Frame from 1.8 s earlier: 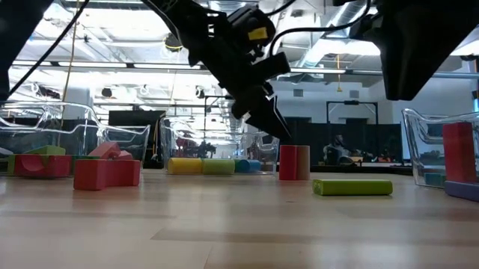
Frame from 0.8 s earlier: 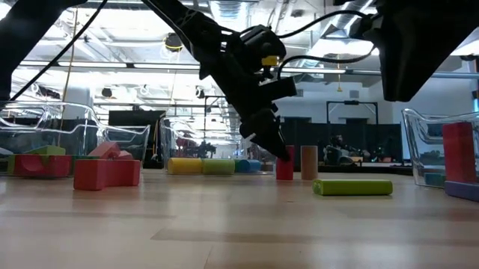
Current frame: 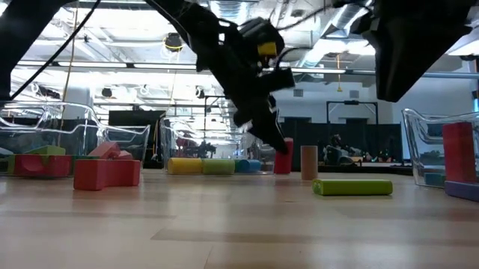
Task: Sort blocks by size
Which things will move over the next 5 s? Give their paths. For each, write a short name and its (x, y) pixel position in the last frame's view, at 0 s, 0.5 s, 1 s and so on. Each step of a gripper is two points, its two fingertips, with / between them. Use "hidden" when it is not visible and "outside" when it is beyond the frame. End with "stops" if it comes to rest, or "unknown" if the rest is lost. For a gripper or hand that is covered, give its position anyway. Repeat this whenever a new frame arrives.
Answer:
red cylinder block: (284, 156) (268, 72) (225, 40) (206, 44) (203, 50) (203, 53) (207, 57) (207, 57) (212, 65) (228, 87) (235, 98)
robot's left gripper: (286, 149)/(285, 152) (269, 68)/(268, 67) (222, 27)/(220, 22) (203, 44)/(201, 39) (202, 49)/(200, 43) (201, 51)/(200, 46) (205, 55)/(204, 50) (206, 53)/(204, 49) (205, 58)/(203, 53) (199, 53)/(197, 44) (169, 51)/(144, 29)
robot's right gripper: (392, 101)/(380, 98) (347, 85)/(342, 79) (307, 71)/(309, 59) (260, 72)/(266, 60) (218, 65)/(226, 58) (211, 63)/(221, 60) (204, 62)/(216, 61) (207, 69)/(215, 68) (209, 70)/(215, 69) (231, 97)/(236, 95) (239, 107)/(243, 107)

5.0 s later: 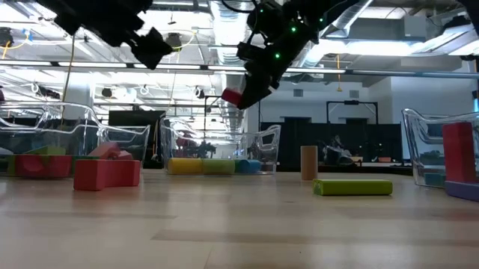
red cylinder block: (235, 98) (229, 125) (229, 132) (248, 159) (242, 167) stops
blue cylinder block: (248, 166) (248, 166) (248, 166) (264, 166) (260, 167) stops
robot's left gripper: (169, 51)/(144, 29) (157, 46)/(121, 21) (156, 52)/(116, 27) (159, 51)/(121, 27) (158, 53)/(119, 29) (159, 81)/(117, 65) (168, 85)/(128, 71) (171, 81)/(132, 65) (178, 75)/(143, 59) (183, 68)/(148, 50) (183, 68)/(148, 50)
robot's right gripper: (239, 107)/(243, 107) (238, 137)/(241, 137) (234, 138)/(239, 138) (231, 135)/(237, 135) (246, 90)/(249, 93) (318, 34)/(307, 51) (370, 104)/(351, 110) (383, 155)/(362, 154) (384, 185)/(361, 182) (374, 187)/(351, 184) (380, 188)/(353, 183)

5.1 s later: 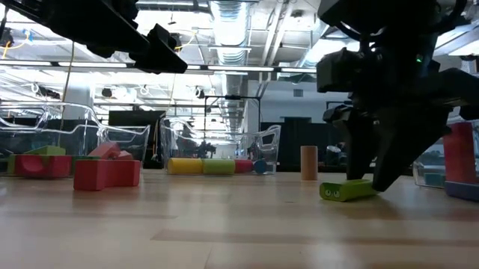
flat green block: (350, 191) (339, 175) (328, 159) (322, 138) (337, 96) (352, 55) (367, 19) hidden (468, 50) hidden hidden
robot's left gripper: (183, 68)/(148, 50) (182, 68)/(148, 50) (183, 68)/(149, 50) (183, 68)/(148, 50) (181, 71)/(146, 55) (183, 97)/(147, 89) (192, 97)/(159, 93) (193, 97)/(161, 93) (195, 94)/(164, 89) (201, 87)/(172, 81) (201, 87)/(173, 80)
robot's right gripper: (378, 188)/(350, 182) (376, 188)/(343, 182) (373, 194)/(355, 190) (342, 138)/(329, 137) (334, 75)/(323, 74) (362, 49)/(352, 49) (399, 8)/(389, 13) outside/(444, 1) outside outside outside

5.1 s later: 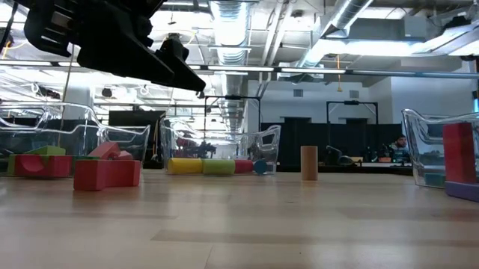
red arch block: (107, 174) (107, 174) (107, 174) (107, 174) (107, 174) (107, 174) (106, 174) (103, 174) (87, 174) (92, 164) (108, 138)
robot's left gripper: (201, 87)/(173, 80) (201, 87)/(172, 80) (201, 87)/(172, 80) (201, 87)/(172, 80) (181, 95)/(155, 92) (143, 118)/(126, 112) (126, 140)/(117, 131) (120, 172)/(110, 172) (117, 186)/(108, 189) (120, 181)/(111, 183) (138, 153)/(128, 154)
robot's right gripper: outside outside outside outside outside (365, 17)/(360, 27) (312, 55)/(309, 53) (297, 84)/(296, 78) (292, 81)/(292, 75) (290, 78)/(290, 73) (289, 77)/(290, 72)

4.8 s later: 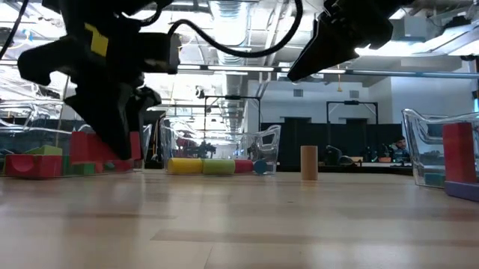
red arch block: (105, 146) (115, 122) (109, 102) (103, 82) (96, 78) (86, 96) (83, 118) (91, 147) (96, 164) stops
robot's left gripper: (137, 160)/(128, 160) (145, 133)/(136, 134) (143, 106)/(136, 107) (130, 74)/(127, 75) (109, 84)/(108, 87) (95, 104)/(94, 107) (95, 108)/(94, 111) (95, 108)/(94, 111) (95, 108)/(94, 111) (115, 87)/(115, 88) (164, 58)/(158, 52)
robot's right gripper: (289, 77)/(290, 72) (289, 77)/(290, 72) (287, 71)/(291, 65) (287, 71)/(291, 65) (287, 70)/(292, 65) (288, 70)/(292, 65) (288, 70)/(292, 65) (288, 70)/(292, 65) (288, 70)/(292, 65) (288, 70)/(293, 66) (299, 81)/(303, 75)

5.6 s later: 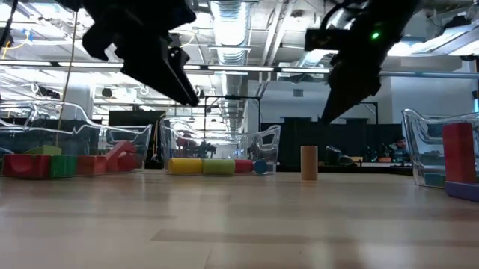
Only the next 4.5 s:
natural wood cylinder block: (309, 163) (309, 163) (309, 163) (310, 166) (311, 169) (314, 171) (320, 171) (316, 165) (293, 133) (266, 85)
robot's left gripper: (195, 102)/(188, 102) (203, 128)/(194, 130) (196, 125)/(187, 124) (196, 125)/(187, 124) (196, 125)/(187, 123) (196, 125)/(187, 123) (196, 126)/(186, 125) (197, 123)/(188, 122) (213, 98)/(205, 102) (232, 48)/(222, 67)
robot's right gripper: (324, 121)/(325, 115) (314, 130)/(315, 126) (307, 146)/(307, 144) (310, 155)/(310, 152) (312, 156)/(309, 150) (311, 156)/(307, 154) (323, 186)/(317, 182) (323, 180)/(319, 178) (292, 141)/(285, 144) (260, 74)/(253, 87)

